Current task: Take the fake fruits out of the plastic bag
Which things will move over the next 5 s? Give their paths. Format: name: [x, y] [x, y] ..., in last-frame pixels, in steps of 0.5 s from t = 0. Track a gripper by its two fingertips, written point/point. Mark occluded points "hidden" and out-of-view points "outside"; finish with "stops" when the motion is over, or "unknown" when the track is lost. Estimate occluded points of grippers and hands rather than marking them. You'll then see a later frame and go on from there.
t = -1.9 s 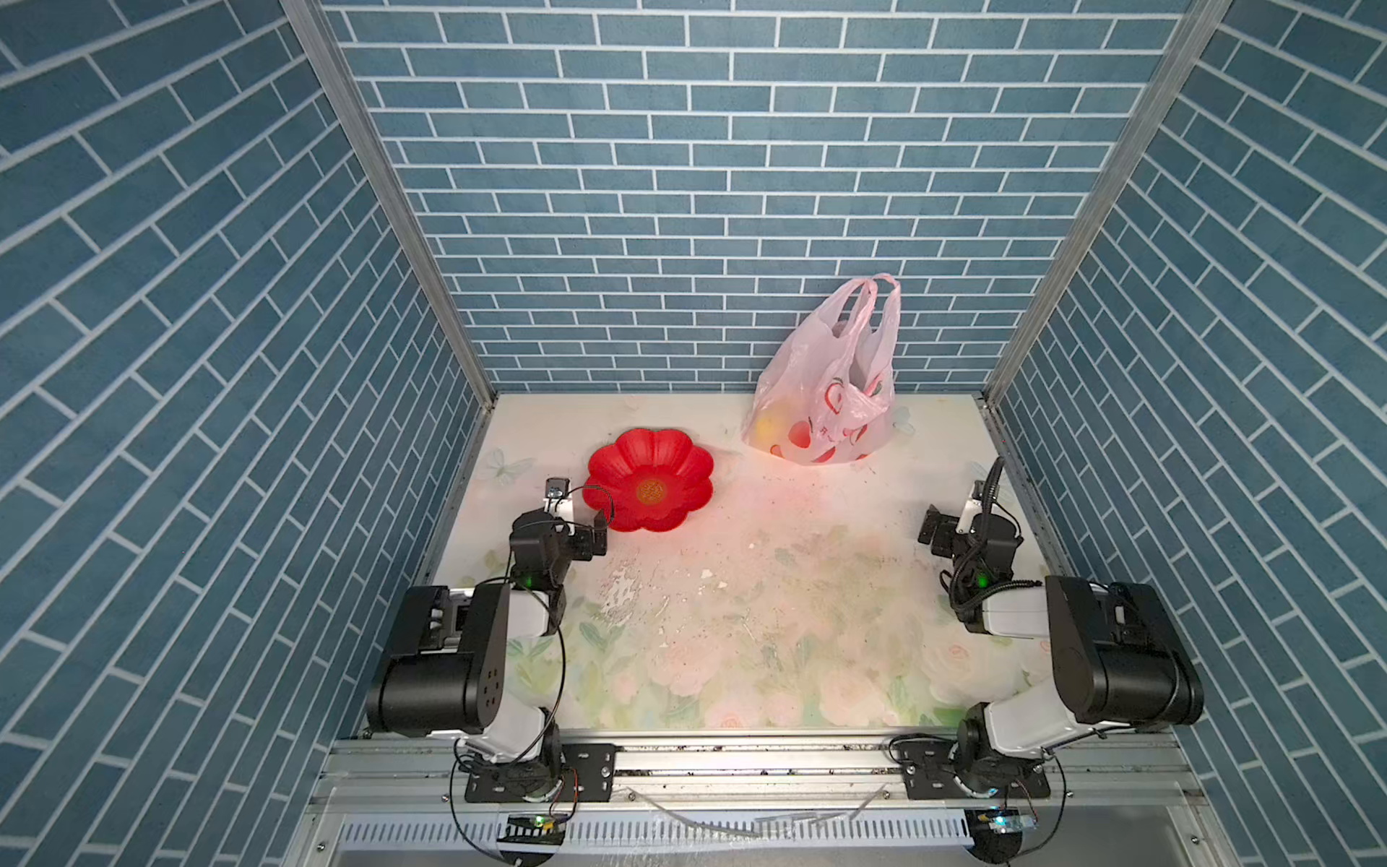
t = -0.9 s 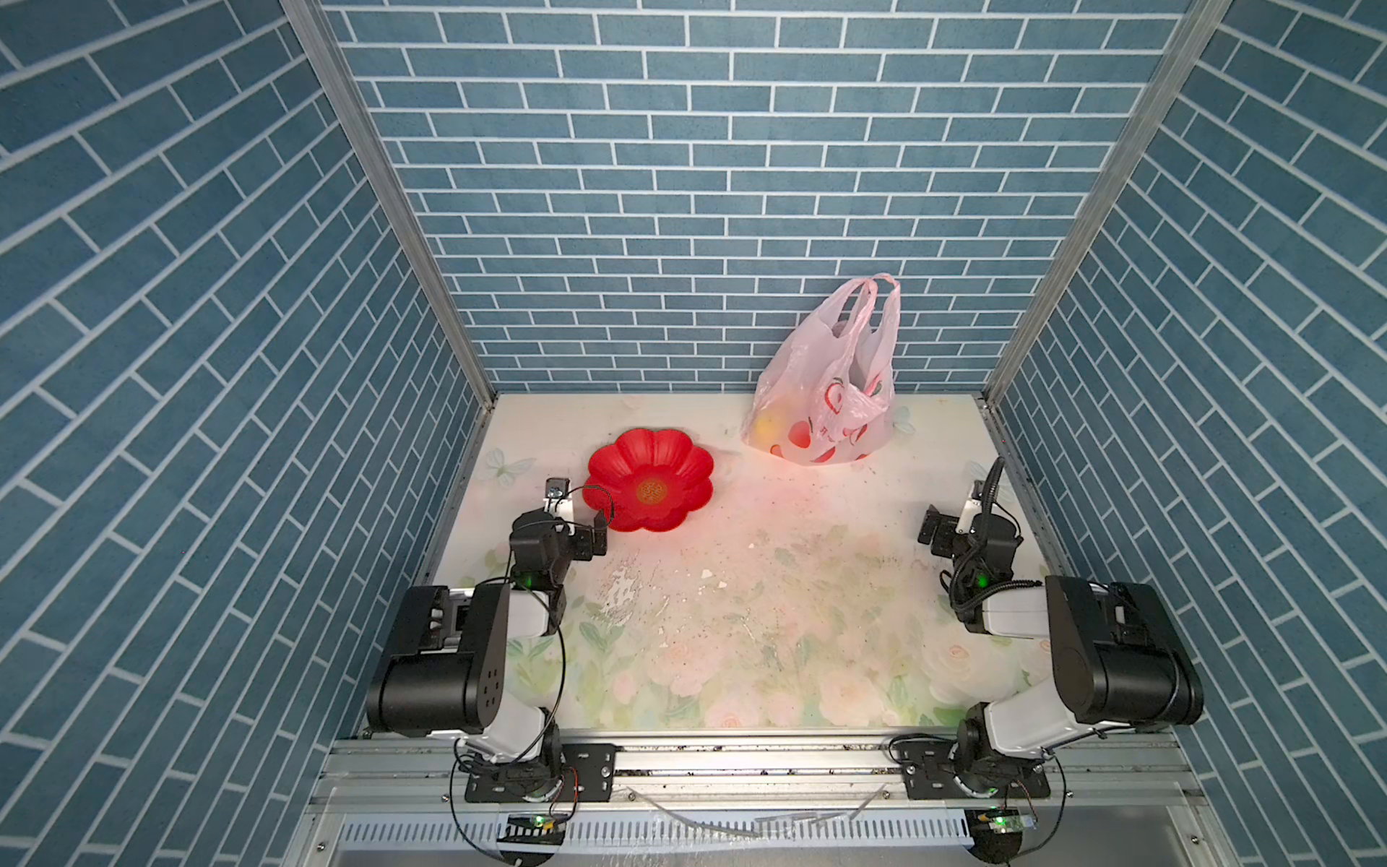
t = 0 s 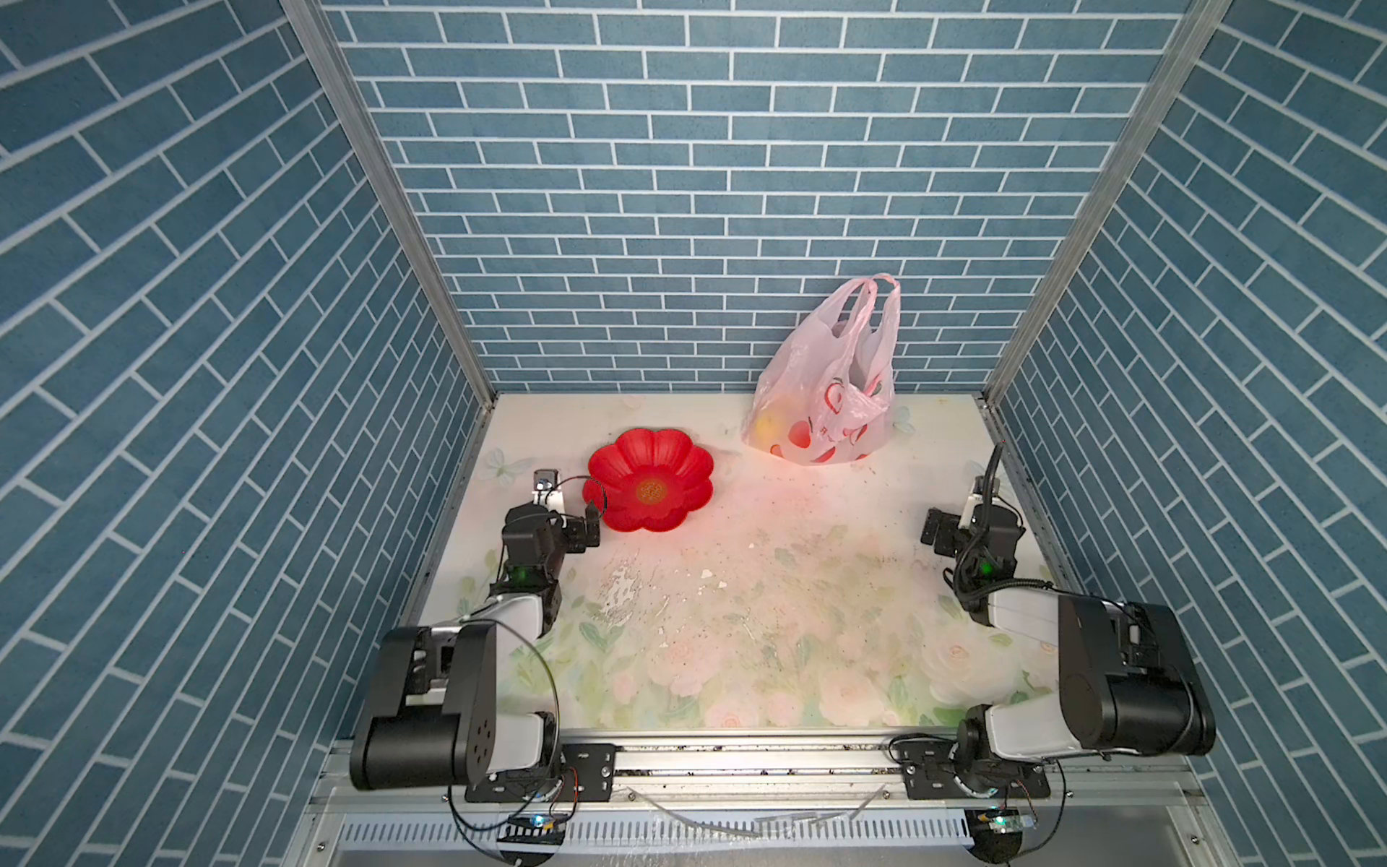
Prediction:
red flower-shaped bowl: [648, 479] [648, 479] [648, 479] [648, 479] [648, 479] [648, 479] [648, 479] [655, 486] [732, 505] [860, 533] [895, 537]
robot's left gripper: [537, 502]/[590, 502] [493, 493]/[547, 464] [517, 484]/[572, 461] [536, 494]/[588, 474] [551, 495]/[603, 478] [556, 497]/[607, 480] [560, 498]/[610, 481] [560, 498]/[611, 482] [557, 495]/[609, 479] [572, 493]/[623, 479] [614, 476]/[669, 471]
robot's right gripper: [935, 510]/[988, 521] [967, 498]/[1019, 527] [857, 500]/[904, 517] [758, 490]/[797, 501] [726, 477]/[760, 488] [705, 483]/[731, 492] [698, 493]/[708, 498] [700, 497]/[701, 497] [771, 521]/[771, 522] [912, 570]/[912, 571] [949, 581]/[950, 582]

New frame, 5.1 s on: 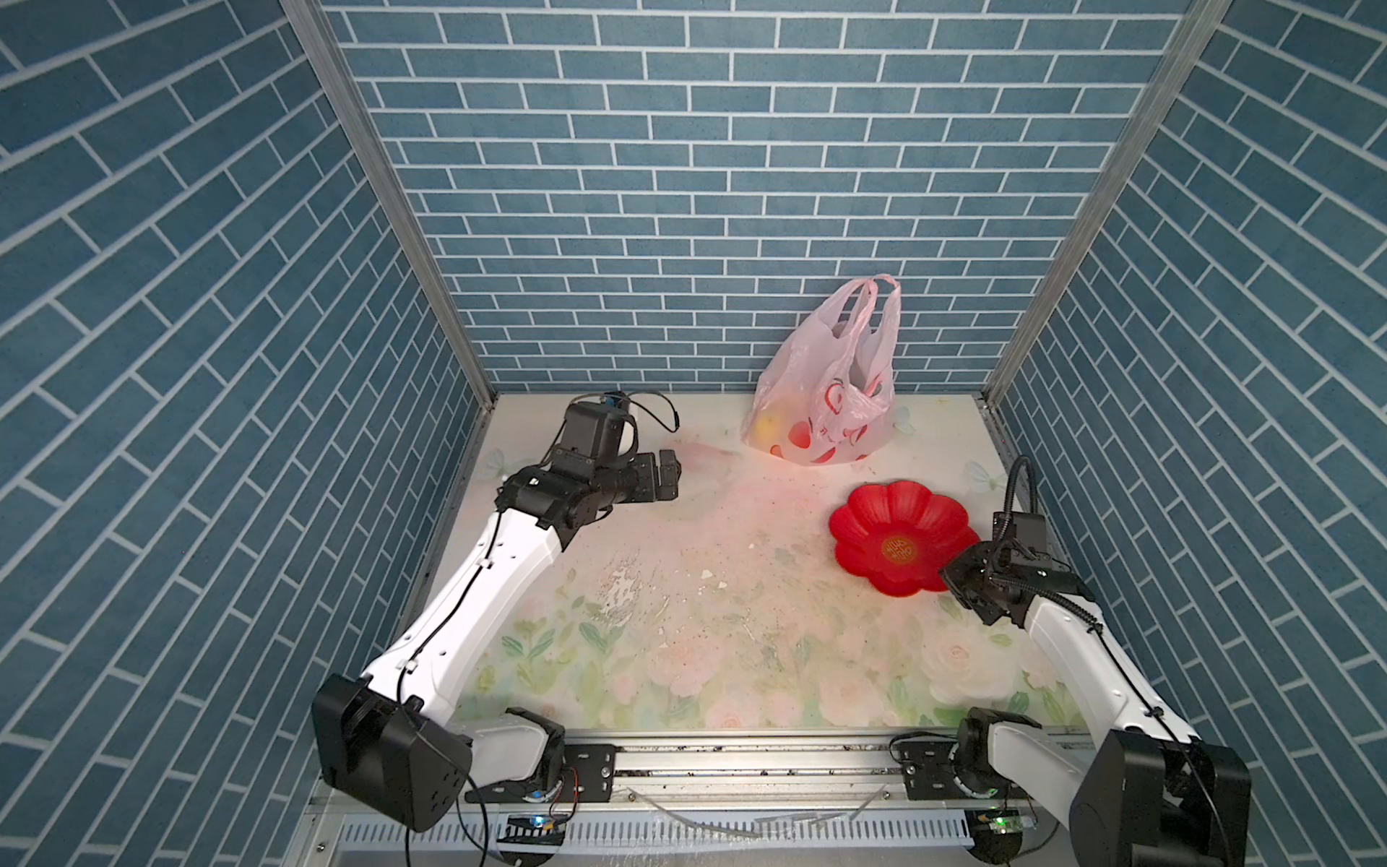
pink plastic bag: [828, 386] [828, 386] [828, 386] [828, 386] [828, 386] [824, 377] [806, 391] [785, 403] [735, 449] [700, 495] [699, 515]
pale yellow fake fruit: [767, 429] [767, 429] hidden [767, 429] [767, 429] [765, 425] hidden hidden hidden hidden [630, 562]
robot's left gripper: [624, 470]/[678, 467] [693, 434]/[746, 442] [786, 428]/[831, 457] [823, 417]/[863, 446] [823, 403]/[857, 422] [816, 399]/[823, 402] [747, 413]/[747, 413] [730, 421]/[730, 421] [660, 483]/[660, 483] [660, 565]/[660, 565] [694, 572]/[709, 573]
robot's right gripper: [950, 581]/[950, 582] [948, 582]/[953, 587] [944, 579]/[961, 598] [952, 568]/[980, 595] [962, 558]/[993, 585] [960, 555]/[990, 582] [945, 543]/[972, 568] [942, 544]/[968, 566] [910, 543]/[936, 562] [833, 508]/[859, 517] [818, 497]/[846, 503]

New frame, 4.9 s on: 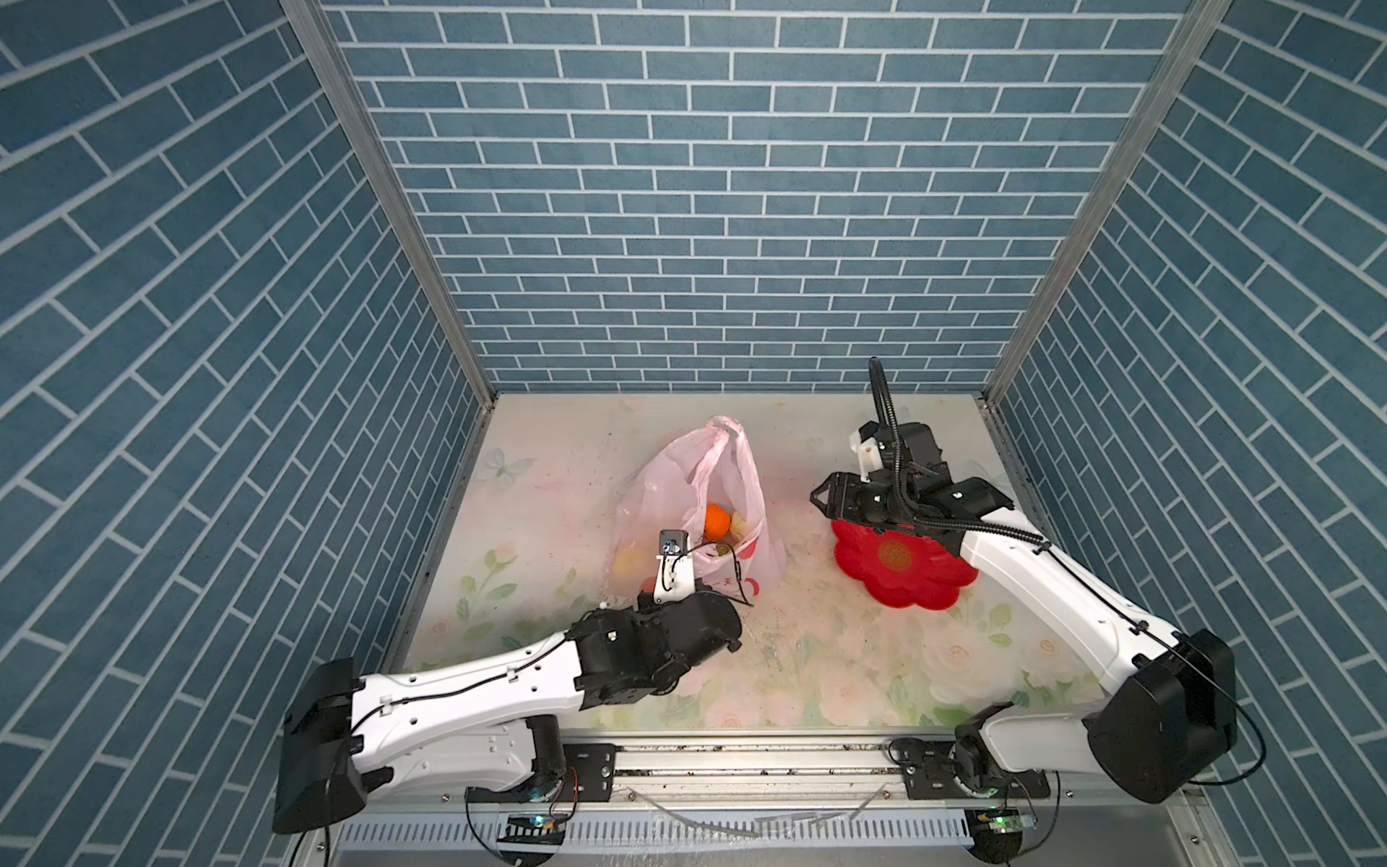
pink plastic bag: [698, 518] [702, 505] [702, 523] [702, 528] [704, 528] [704, 535] [706, 543] [705, 549] [701, 558] stops
pale yellow fake fruit: [631, 561] [626, 564] [633, 563] [633, 570] [633, 574] hidden hidden hidden [678, 529] [674, 529] [666, 530]
robot's left gripper: [691, 579]/[700, 580] [662, 565]/[696, 567] [607, 549]/[665, 556] [646, 516]/[698, 524] [693, 494]/[731, 504] [663, 506]/[680, 508] [659, 519]/[691, 521] [686, 512]/[712, 517] [643, 533]/[648, 533] [601, 606]/[608, 602] [604, 617]/[612, 611]
robot's right gripper: [812, 497]/[839, 503] [820, 512]/[850, 513] [759, 506]/[793, 498] [743, 512]/[777, 502] [746, 502]/[754, 499] [752, 509]/[752, 509] [762, 523]/[762, 523] [759, 522]/[759, 522] [767, 541]/[767, 541] [778, 567]/[779, 567] [791, 580]/[791, 580]

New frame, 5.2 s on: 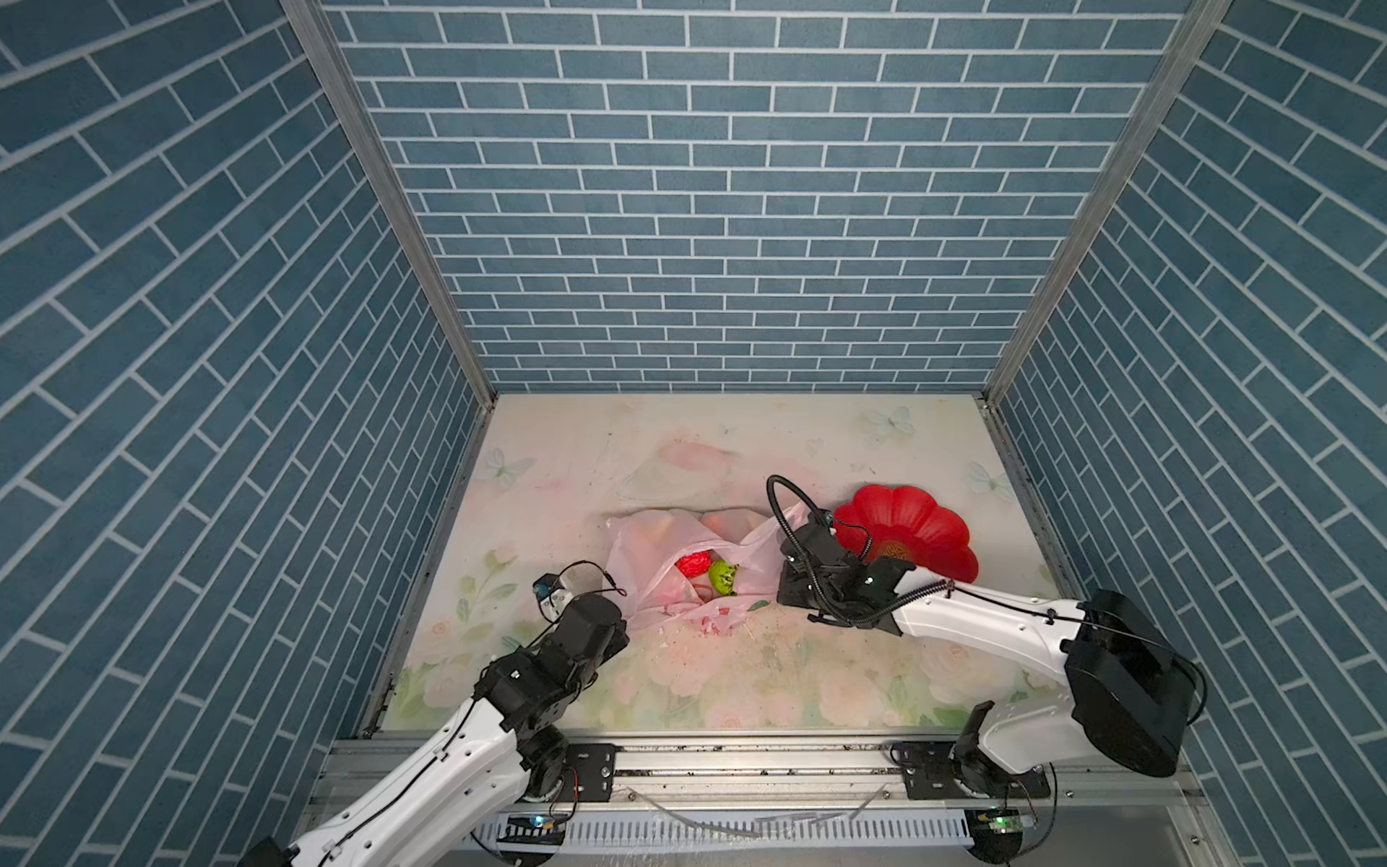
robot's left gripper: [604, 624]/[611, 618] [605, 639]/[613, 633] [609, 634]/[617, 628] [621, 605]/[629, 600] [626, 600]/[635, 595] [632, 612]/[641, 608] [621, 628]/[629, 623] [626, 648]/[634, 644] stops
robot's right gripper: [790, 580]/[790, 580] [792, 588]/[792, 588] [788, 593]/[801, 594] [775, 586]/[806, 586] [776, 615]/[808, 607] [716, 588]/[732, 582] [697, 576]/[714, 569] [697, 571]/[728, 558] [699, 572]/[736, 557] stops

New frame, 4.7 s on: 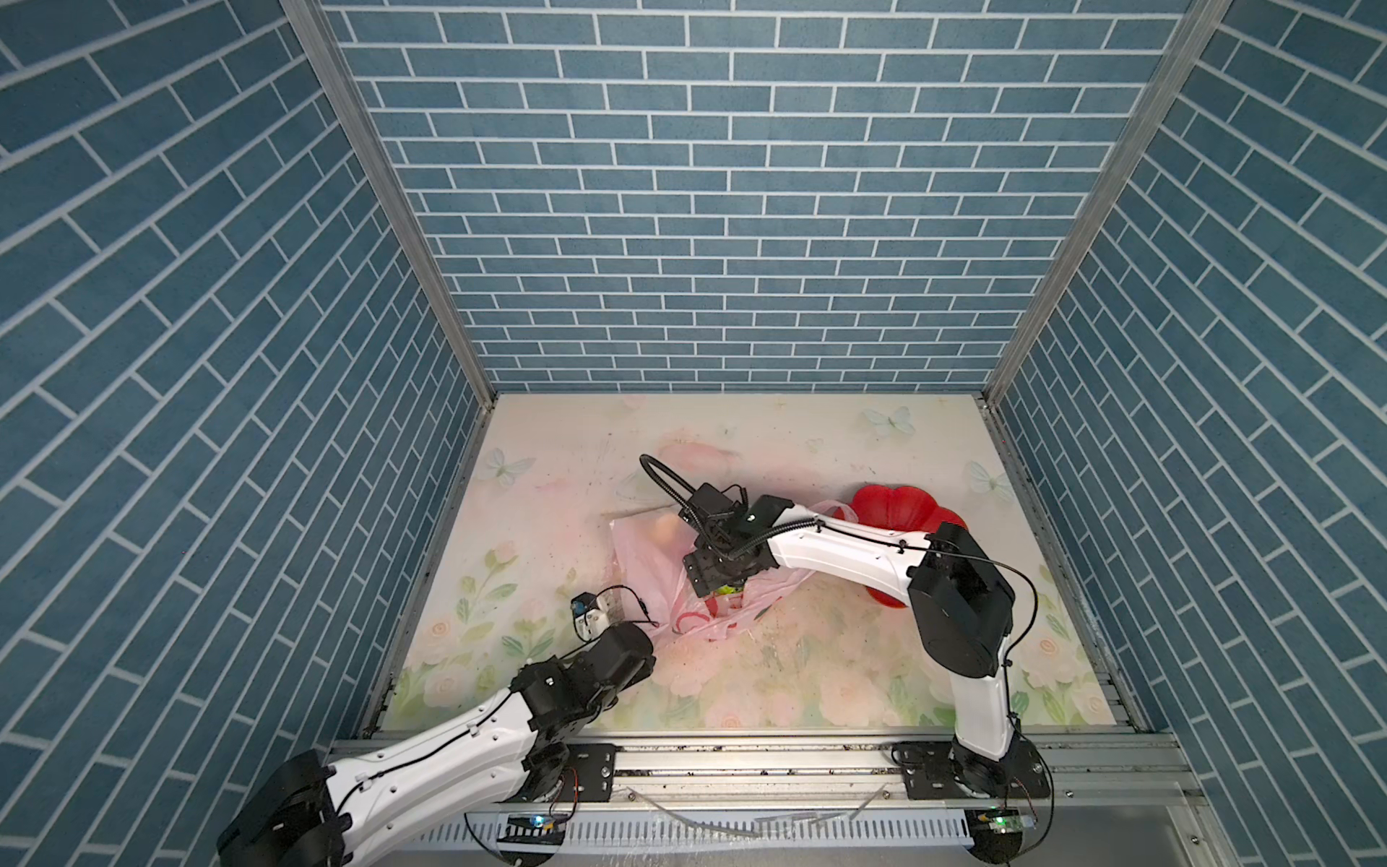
green fake fruit: [728, 585] [727, 591] [727, 591] [731, 590] hidden hidden hidden hidden [906, 568] stops
robot's left gripper: [631, 651]/[639, 646] [637, 646]/[645, 642] [636, 646]/[643, 641] [637, 634]/[645, 630] [642, 623]/[650, 619] stops
robot's right gripper: [697, 579]/[740, 560] [701, 585]/[738, 568] [704, 584]/[733, 572] [705, 585]/[734, 572] [705, 585]/[735, 570] [733, 562]/[765, 547] [867, 508]/[903, 508] [898, 540]/[933, 546] [888, 554]/[921, 561] stops

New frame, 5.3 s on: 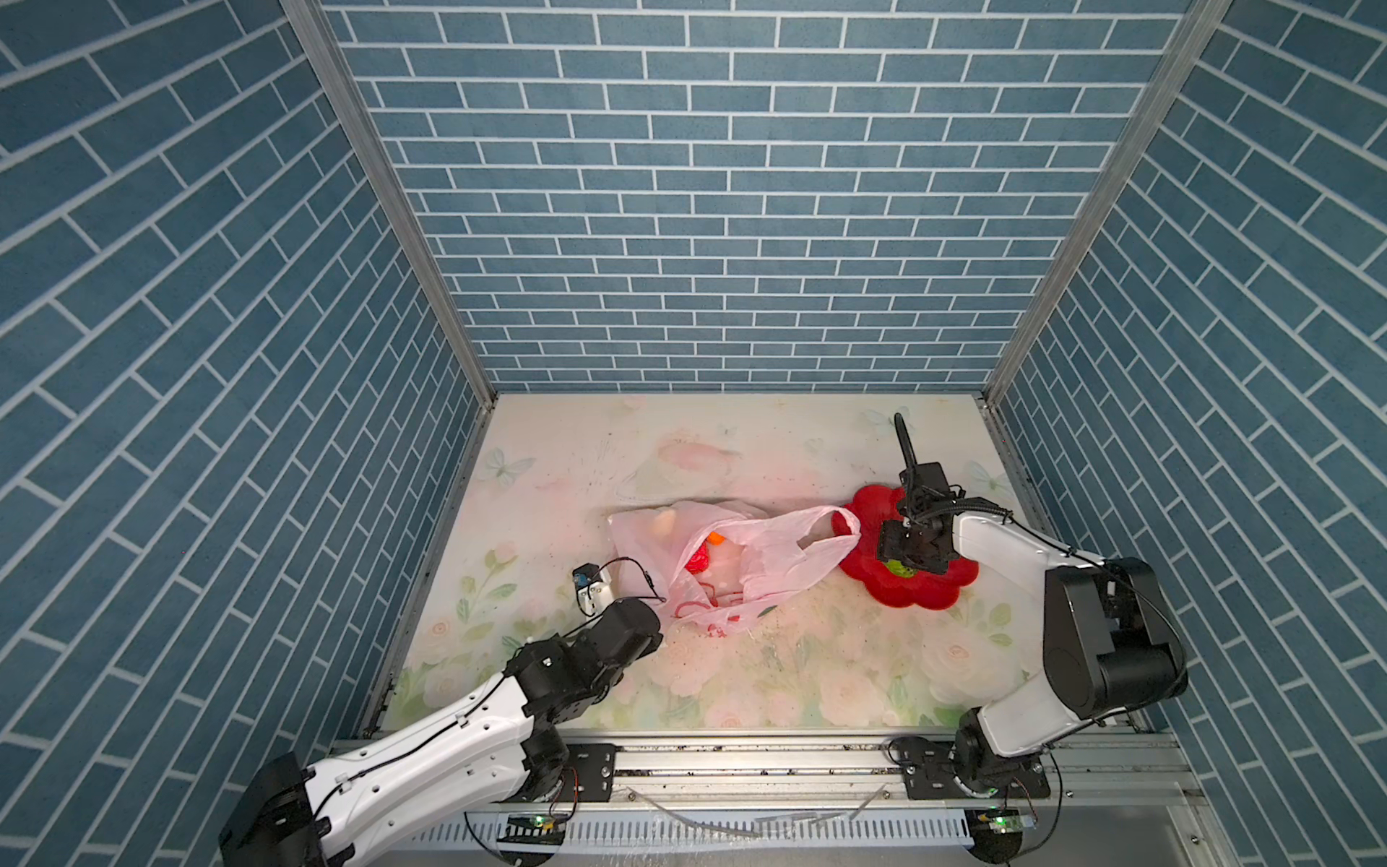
robot's right gripper: [880, 553]/[916, 561] [880, 564]/[921, 573] [883, 539]/[919, 544] [796, 522]/[821, 516] [711, 575]/[728, 568] [683, 564]/[707, 556] [664, 554]/[708, 543] [664, 558]/[710, 548] [668, 555]/[707, 548] [673, 553]/[701, 548] [679, 543]/[707, 538]

